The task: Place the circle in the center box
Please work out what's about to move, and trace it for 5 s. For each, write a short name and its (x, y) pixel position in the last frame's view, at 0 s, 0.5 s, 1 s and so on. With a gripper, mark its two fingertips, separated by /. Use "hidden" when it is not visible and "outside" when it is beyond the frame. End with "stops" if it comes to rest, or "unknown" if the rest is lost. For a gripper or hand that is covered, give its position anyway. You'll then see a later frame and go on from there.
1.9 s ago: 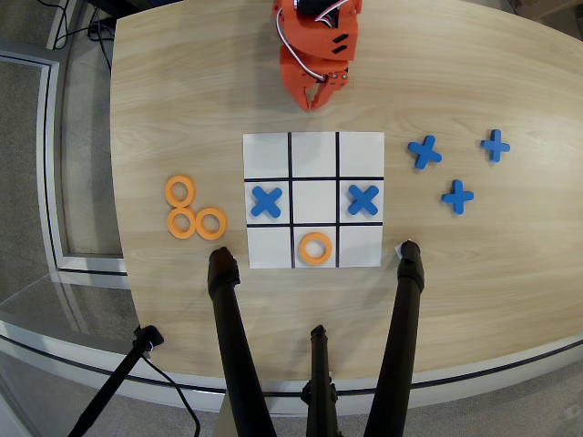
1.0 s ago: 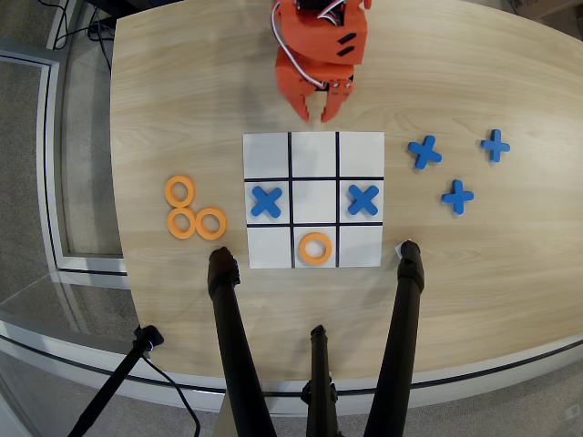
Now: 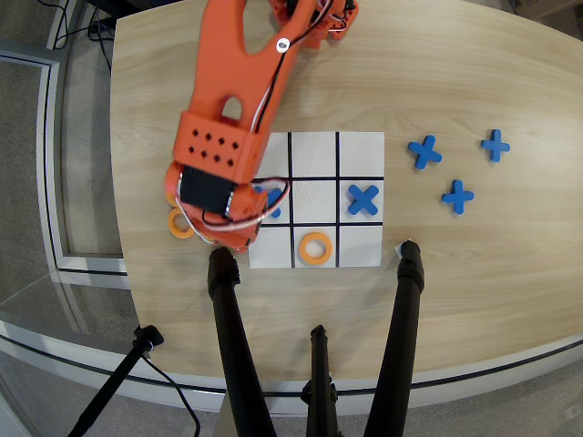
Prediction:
gripper: (232, 225)/(244, 233) (221, 236)/(233, 244) (215, 234)/(226, 241) (214, 229)/(225, 236) (218, 224)/(228, 231) (222, 220)/(233, 227) (223, 210)/(234, 217) (224, 198)/(235, 205) (226, 195)/(228, 196) (231, 189)/(233, 191) (232, 218)/(235, 220)

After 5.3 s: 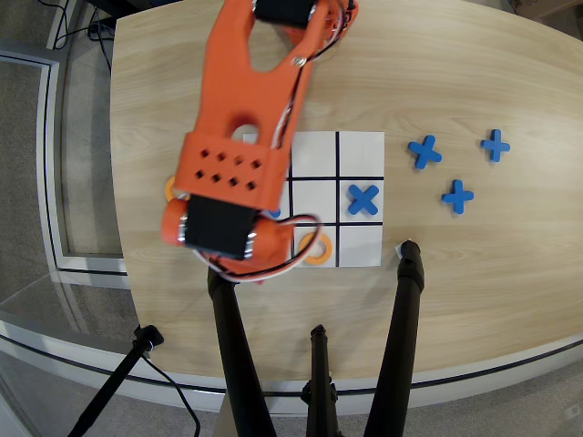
gripper: (252, 235)/(255, 237) (339, 197)/(342, 198) (329, 203)/(332, 205) (330, 199)/(333, 200) (330, 204)/(333, 205) (328, 205)/(331, 206) (326, 209)/(333, 213) (315, 207)/(326, 211) (319, 144)/(331, 146) (324, 94)/(334, 94) (313, 99)/(313, 99)

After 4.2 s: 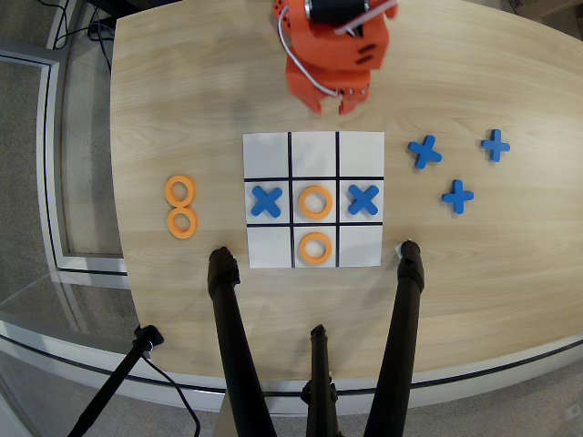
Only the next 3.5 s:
gripper: (323, 110)/(335, 110) (322, 93)/(330, 93) (292, 96)/(292, 96) (234, 14)/(234, 15) stops

